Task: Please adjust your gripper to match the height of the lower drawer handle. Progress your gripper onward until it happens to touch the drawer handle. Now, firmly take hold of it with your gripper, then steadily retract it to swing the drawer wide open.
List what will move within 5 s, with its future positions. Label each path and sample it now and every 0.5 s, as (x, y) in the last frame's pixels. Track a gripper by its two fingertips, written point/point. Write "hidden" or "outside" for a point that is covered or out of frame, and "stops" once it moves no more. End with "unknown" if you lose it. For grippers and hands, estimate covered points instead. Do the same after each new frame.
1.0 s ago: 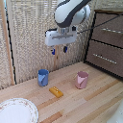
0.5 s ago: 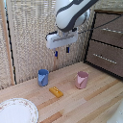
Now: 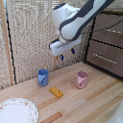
gripper: (73, 53)/(63, 58) (78, 54)/(69, 60) (82, 53)/(75, 61) (88, 52)/(82, 60) (93, 49)/(88, 58) (99, 49)/(94, 58) (103, 52)/(99, 61) (108, 54)/(104, 62) (109, 58)/(105, 64) (109, 59)/(108, 60) (105, 60)/(104, 61)

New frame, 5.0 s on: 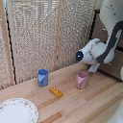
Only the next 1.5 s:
brown fabric drawer with metal handle: (105, 60) (104, 61) (103, 62) (102, 63)
gripper: (105, 60)/(104, 61) (99, 62)/(99, 63) (98, 62)/(97, 63) (96, 59)/(92, 64)

